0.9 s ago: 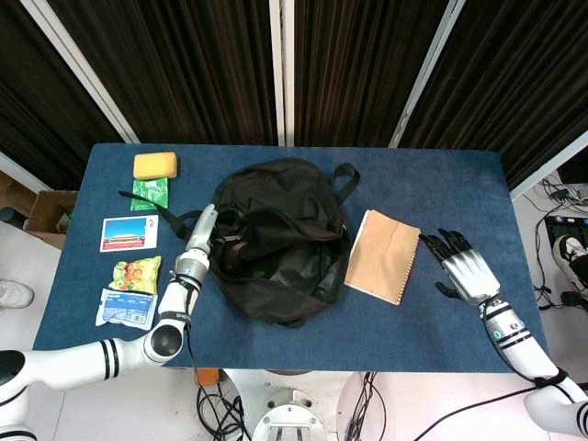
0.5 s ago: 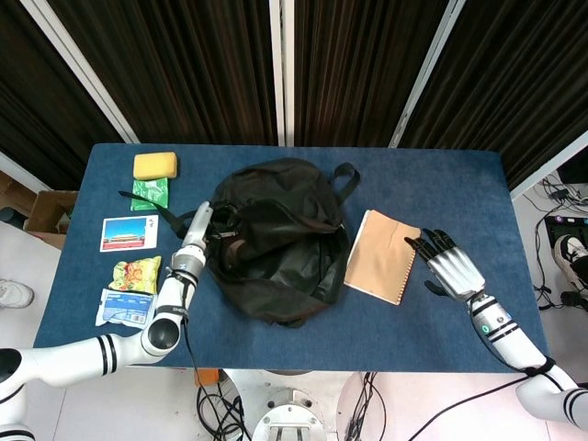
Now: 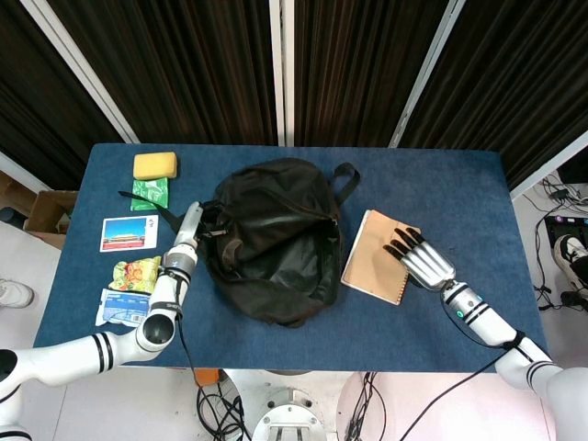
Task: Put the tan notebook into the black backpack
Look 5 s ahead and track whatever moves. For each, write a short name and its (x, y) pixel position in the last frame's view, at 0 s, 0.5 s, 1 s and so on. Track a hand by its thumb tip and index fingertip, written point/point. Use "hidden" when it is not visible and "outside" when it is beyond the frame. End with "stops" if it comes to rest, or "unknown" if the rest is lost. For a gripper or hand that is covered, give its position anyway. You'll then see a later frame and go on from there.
tan spiral notebook: (380, 257) (373, 249) (361, 233) (356, 231) (361, 234) (383, 246) (370, 257) (314, 273) (284, 273) (284, 251) (290, 236)
left robot hand: (226, 232)/(224, 208) (226, 232)/(224, 208) (225, 231)/(223, 205) (222, 230)/(220, 204) (222, 230)/(220, 204) (225, 233)/(225, 207) (231, 227)/(231, 203) (231, 219)/(232, 197) (228, 218)/(230, 196) (225, 223)/(229, 199) (221, 225)/(225, 202)
right robot hand: (404, 275)/(383, 246) (390, 266)/(371, 243) (372, 254)/(354, 227) (364, 253)/(348, 229) (370, 257)/(357, 234) (390, 264)/(383, 247) (384, 276)/(377, 265) (337, 292)/(324, 285) (301, 288)/(287, 280) (293, 268)/(280, 257) (295, 256)/(284, 245)

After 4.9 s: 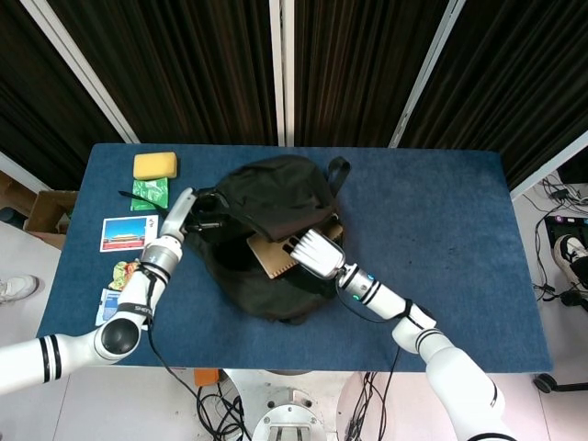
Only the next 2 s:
left robot hand: (221, 225)/(225, 201) (219, 227)/(223, 203) (225, 253)/(231, 226) (229, 282)/(237, 248) (227, 315)/(231, 260)
right robot hand: (295, 257)/(283, 246) (298, 252)/(287, 239) (359, 276)/(346, 250) (420, 294)/(409, 253) (469, 290)/(470, 232)

